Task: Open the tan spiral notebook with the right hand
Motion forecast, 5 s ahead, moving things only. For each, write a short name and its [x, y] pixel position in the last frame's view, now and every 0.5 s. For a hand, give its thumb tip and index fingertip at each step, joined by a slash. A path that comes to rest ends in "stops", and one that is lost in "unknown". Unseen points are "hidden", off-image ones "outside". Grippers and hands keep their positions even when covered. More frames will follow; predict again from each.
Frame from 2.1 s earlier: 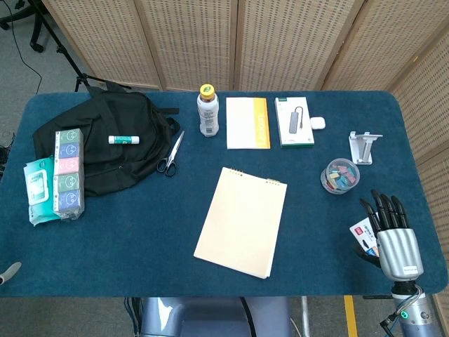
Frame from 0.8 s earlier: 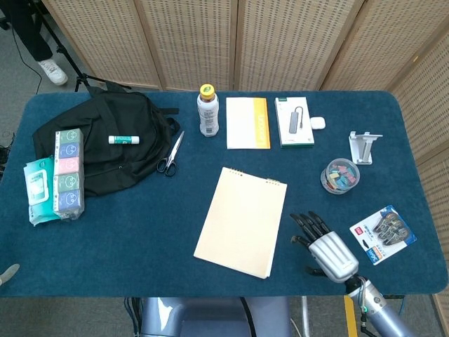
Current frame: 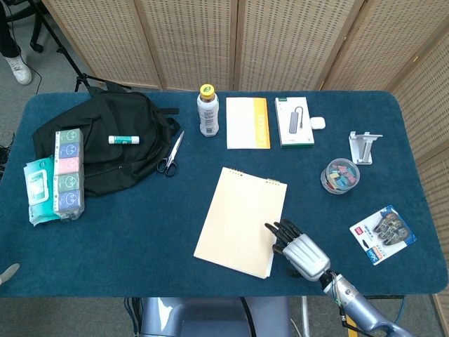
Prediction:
tan spiral notebook: [241, 222] [241, 222] [241, 222] [237, 219] [236, 218] [236, 218] [236, 217] [235, 217] [235, 223] [234, 239] [232, 255]
right robot hand: [288, 270]/[274, 251] [279, 271]/[269, 255] [269, 272]/[260, 256] [258, 268]/[250, 253] [253, 257]/[245, 240] [251, 245]/[243, 229] [249, 245]/[243, 232] [247, 241]/[242, 228] [246, 251]/[241, 239] [245, 270]/[238, 258] [243, 288]/[235, 278]

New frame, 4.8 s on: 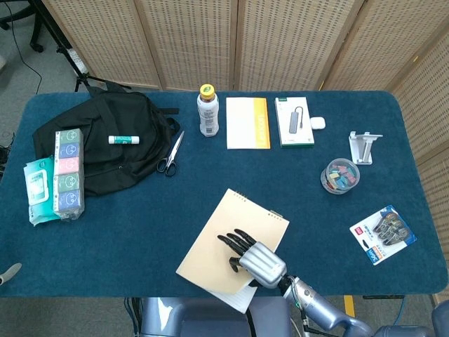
tan spiral notebook: [233, 250] [231, 263] [228, 254] [228, 233] [229, 226] [240, 205] [250, 194] [250, 195] [250, 199] stops
right robot hand: [244, 282]/[236, 271] [241, 297]/[232, 287] [234, 279]/[227, 270] [240, 236]/[239, 225] [253, 204]/[257, 192] [275, 169]/[283, 158] [296, 146]/[305, 135] [292, 150]/[309, 126] [317, 149]/[344, 108] [345, 147]/[372, 98] [330, 204]/[328, 149]
left robot hand: [20, 264]/[0, 214] [20, 264]/[0, 214] [20, 264]/[0, 214] [20, 264]/[0, 214] [20, 264]/[0, 214] [20, 262]/[0, 211] [22, 256]/[0, 203] [25, 255]/[1, 201] [23, 258]/[1, 205] [20, 263]/[0, 211] [23, 266]/[0, 212]

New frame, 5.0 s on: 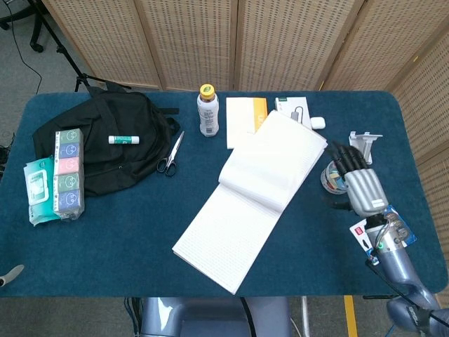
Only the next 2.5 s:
right robot hand: [330, 204]/[328, 149] [290, 230]/[269, 199] [259, 233]/[238, 211] [255, 215]/[240, 193] [264, 210]/[253, 175] [302, 227]/[296, 180]
left robot hand: [23, 266]/[0, 212] [24, 264]/[0, 209] [26, 262]/[3, 206] [28, 261]/[6, 205] [27, 260]/[3, 205] [24, 260]/[0, 206]

